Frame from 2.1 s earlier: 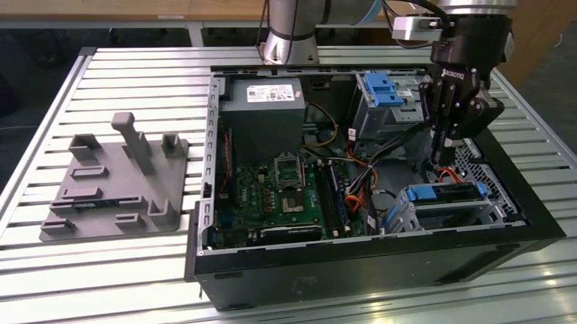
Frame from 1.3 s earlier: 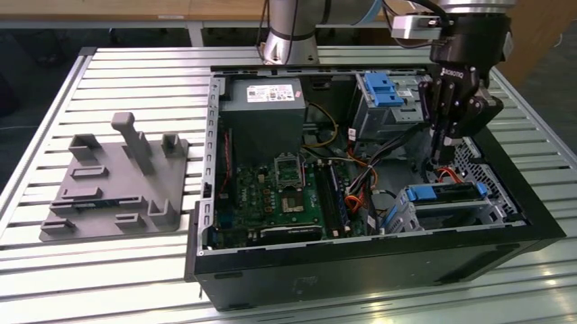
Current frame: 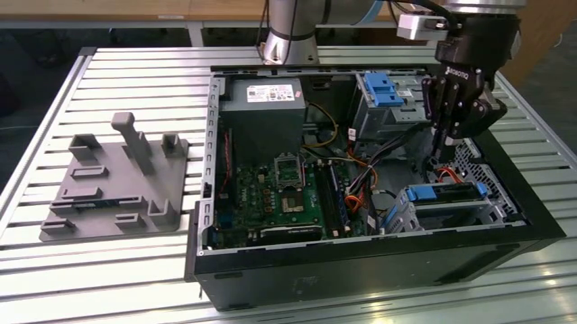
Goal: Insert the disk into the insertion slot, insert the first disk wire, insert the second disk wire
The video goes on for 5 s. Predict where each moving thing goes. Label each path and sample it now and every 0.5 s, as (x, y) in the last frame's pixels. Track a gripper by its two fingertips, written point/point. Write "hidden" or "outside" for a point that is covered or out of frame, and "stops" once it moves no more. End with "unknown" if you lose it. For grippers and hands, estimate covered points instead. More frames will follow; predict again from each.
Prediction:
gripper: (437, 157)/(441, 160) (438, 160)/(442, 164) (438, 162)/(442, 166) (441, 165)/(445, 169) (444, 165)/(448, 169) (442, 164)/(446, 169) (442, 167)/(446, 171) (442, 168)/(446, 173) stops

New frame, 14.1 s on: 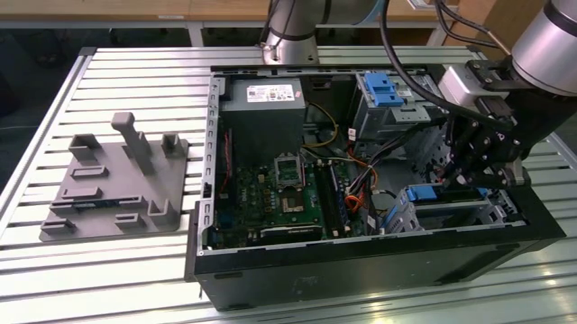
gripper: (446, 180)/(449, 186) (445, 181)/(449, 187) (445, 181)/(448, 188) (444, 182)/(447, 188) (444, 183)/(447, 189) (443, 183)/(447, 190) (446, 170)/(456, 188) (454, 159)/(465, 178) (463, 147)/(474, 166) (470, 139)/(481, 155) (474, 146)/(476, 148)

